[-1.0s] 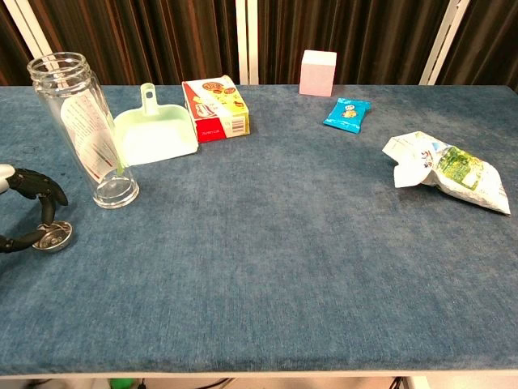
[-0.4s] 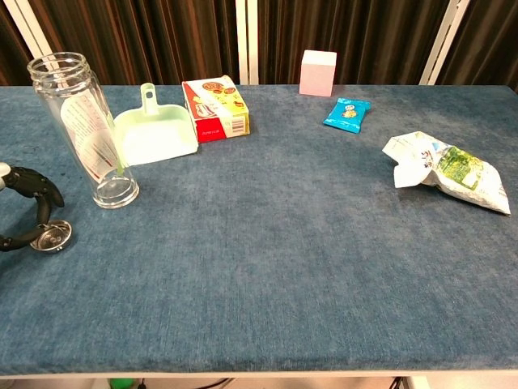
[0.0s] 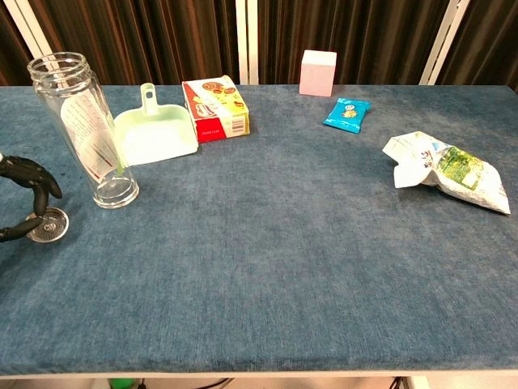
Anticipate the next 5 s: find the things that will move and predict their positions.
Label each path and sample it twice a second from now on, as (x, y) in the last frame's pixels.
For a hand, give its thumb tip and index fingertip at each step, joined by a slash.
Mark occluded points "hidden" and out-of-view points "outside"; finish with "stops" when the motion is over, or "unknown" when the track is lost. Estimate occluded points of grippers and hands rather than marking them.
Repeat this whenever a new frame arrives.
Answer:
round metal tea strainer: (47, 224) (1, 168) hidden (64, 36) (65, 47) (63, 55) (55, 56) (58, 66) (61, 73) (62, 78) (62, 78)
left robot hand: (42, 219)/(40, 215) outside outside (57, 18)/(56, 13) (59, 28)/(57, 24) (56, 37)/(53, 34) (52, 41)/(49, 36) (52, 52)/(49, 47) (50, 50)/(53, 48) (41, 33)/(50, 28) (33, 21)/(44, 2)

